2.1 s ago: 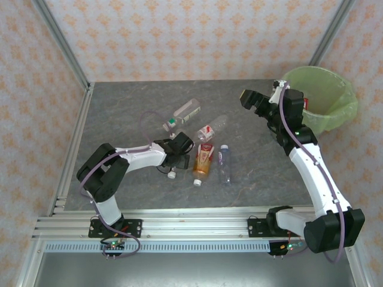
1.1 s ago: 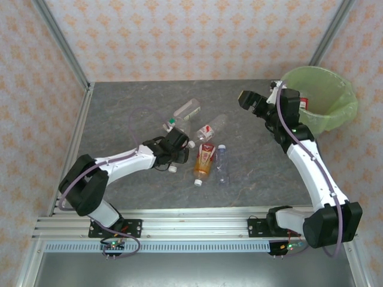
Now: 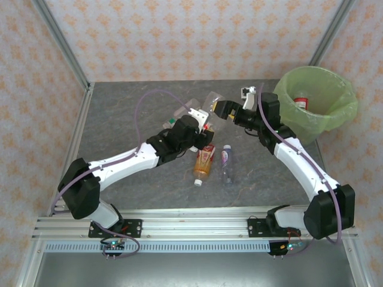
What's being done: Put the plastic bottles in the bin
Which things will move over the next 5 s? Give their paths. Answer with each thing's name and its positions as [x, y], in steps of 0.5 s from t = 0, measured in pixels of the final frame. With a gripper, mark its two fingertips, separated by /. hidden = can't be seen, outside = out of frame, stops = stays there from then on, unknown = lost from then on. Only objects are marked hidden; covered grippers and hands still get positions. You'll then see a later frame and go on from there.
large clear bottle with red and white label: [205, 120] [211, 117] [215, 115] [218, 114] [223, 113] [229, 111] [253, 99] [280, 85] [301, 81] [325, 78] [319, 89]
left gripper: [211, 134]/[194, 127] [217, 131]/[200, 124] [219, 131]/[201, 122] [217, 134]/[198, 122] [201, 126]/[177, 120] [182, 116]/[150, 117] [176, 117]/[143, 122] [169, 118]/[136, 128] stops
right gripper: [214, 106]/[230, 117] [212, 102]/[229, 114] [214, 98]/[229, 109] [219, 96]/[233, 107] [223, 95]/[238, 106] [227, 94]/[243, 105] [253, 82]/[268, 93] [282, 67]/[296, 79] [308, 62]/[320, 76] [339, 57]/[347, 74] [320, 71]/[338, 86]

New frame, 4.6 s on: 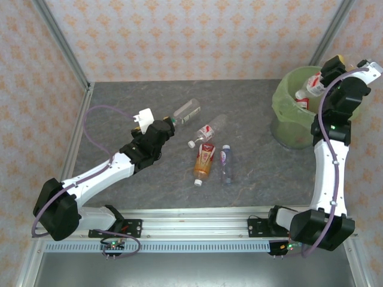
large clear bottle with red and white label: [325, 78] [318, 91] [313, 99] hidden hidden hidden hidden hidden hidden hidden hidden
left gripper: [168, 118]/[135, 129] [169, 119]/[136, 130] [170, 120]/[137, 130] [175, 124]/[143, 131] [182, 128]/[153, 130] [182, 128]/[154, 130] [183, 129]/[155, 130] [184, 128]/[157, 129] [185, 127]/[159, 128] stops
right gripper: [339, 57]/[347, 74] [317, 73]/[336, 88] [302, 84]/[330, 96] [296, 81]/[322, 95] [279, 84]/[301, 98] [250, 110]/[270, 115] [221, 135]/[240, 132] [219, 145]/[238, 143] [218, 154]/[238, 154] [218, 161]/[237, 163] [220, 161]/[236, 162]

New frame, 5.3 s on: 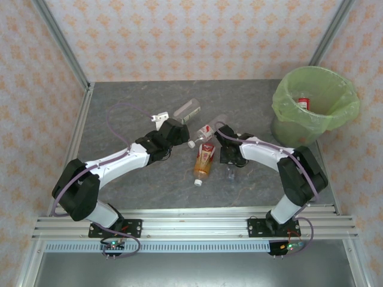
bluish bottle with purple label: [230, 161] [234, 155] [242, 139] [251, 116] [270, 96] [302, 85] [318, 83] [322, 86] hidden hidden hidden
left gripper: [186, 127]/[160, 127] [186, 127]/[160, 127] [186, 126]/[160, 127] [186, 126]/[160, 127] [186, 126]/[160, 127] [186, 126]/[160, 127] [186, 126]/[160, 127] [186, 126]/[160, 127] [186, 126]/[160, 127] [187, 126]/[161, 127] [183, 122]/[160, 118]
right gripper: [222, 159]/[238, 160] [224, 153]/[241, 155] [231, 134]/[249, 137] [241, 111]/[259, 116] [263, 89]/[279, 96] [295, 78]/[311, 87] [311, 76]/[328, 84] [316, 80]/[337, 86] [315, 81]/[347, 87] [311, 78]/[353, 89] [301, 78]/[344, 91]

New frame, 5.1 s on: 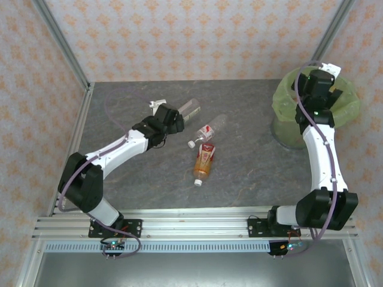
square clear bottle with green neck label: [183, 114] [183, 114] [183, 114] [184, 115] [184, 114] [183, 112] [186, 109] [200, 109] [210, 112] [219, 115] [221, 114]
left gripper: [182, 120]/[159, 115] [180, 123]/[162, 113] [179, 126]/[165, 111] [179, 127]/[168, 112] [180, 127]/[169, 113] [180, 126]/[169, 116] [183, 126]/[172, 117] [196, 131]/[184, 121] [207, 135]/[195, 125] [215, 137]/[203, 128] [217, 137]/[203, 127]
right gripper: [297, 78]/[340, 92] [279, 86]/[308, 99] [262, 93]/[282, 105] [261, 96]/[285, 102] [260, 98]/[287, 100] [259, 99]/[284, 103] [253, 100]/[272, 109] [244, 94]/[257, 109] [232, 98]/[246, 112] [222, 102]/[238, 114] [220, 103]/[235, 115]

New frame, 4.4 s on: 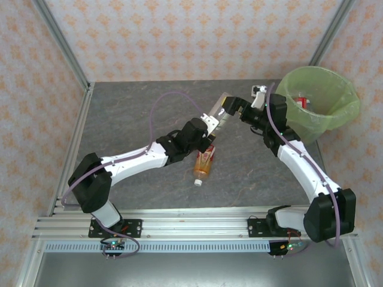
square clear bottle with green neck label: [218, 115] [221, 114] [223, 113] [227, 115] [231, 117] [259, 104] [288, 90] [312, 79] [340, 81] [331, 83] [319, 89]
left gripper: [214, 138]/[202, 128] [216, 137]/[203, 127] [218, 136]/[204, 126] [206, 129]/[184, 121] [194, 121]/[163, 115] [188, 119]/[156, 118] [182, 118]/[149, 120] [177, 117]/[143, 123] [182, 121]/[148, 128] [180, 121]/[146, 131] [180, 122]/[146, 131]
right gripper: [223, 102]/[239, 114] [220, 103]/[236, 115] [218, 104]/[233, 115] [222, 105]/[238, 116] [227, 106]/[242, 117] [258, 92]/[269, 106] [289, 78]/[296, 95] [315, 66]/[320, 85] [346, 69]/[348, 88] [337, 70]/[342, 88] [321, 69]/[341, 90]

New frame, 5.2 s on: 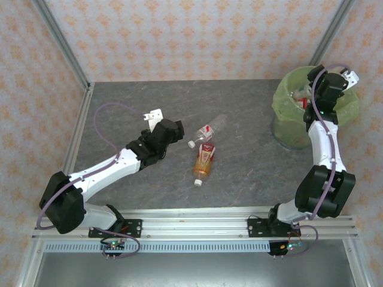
square clear bottle with green neck label: [315, 91] [306, 101] [305, 103] hidden hidden hidden [304, 103] stops
orange tea bottle with red label: [204, 163] [204, 163] [204, 163] [204, 163] [204, 163] [204, 163] [204, 163] [205, 163] [206, 163] [208, 160] [212, 157]
left gripper: [180, 123]/[145, 132] [180, 124]/[146, 133] [184, 128]/[151, 133] [192, 132]/[164, 130] [192, 138]/[166, 136] [190, 146]/[167, 143] [189, 153]/[168, 149] [191, 153]/[169, 150] [192, 153]/[171, 150] stops
right gripper: [316, 68]/[340, 91] [313, 72]/[337, 95] [311, 72]/[330, 95] [281, 72]/[296, 91] [254, 96]/[270, 109] [223, 126]/[241, 133] [196, 152]/[216, 154] [197, 153]/[217, 158] [198, 154]/[216, 158] [200, 152]/[217, 155] [203, 149]/[221, 151]

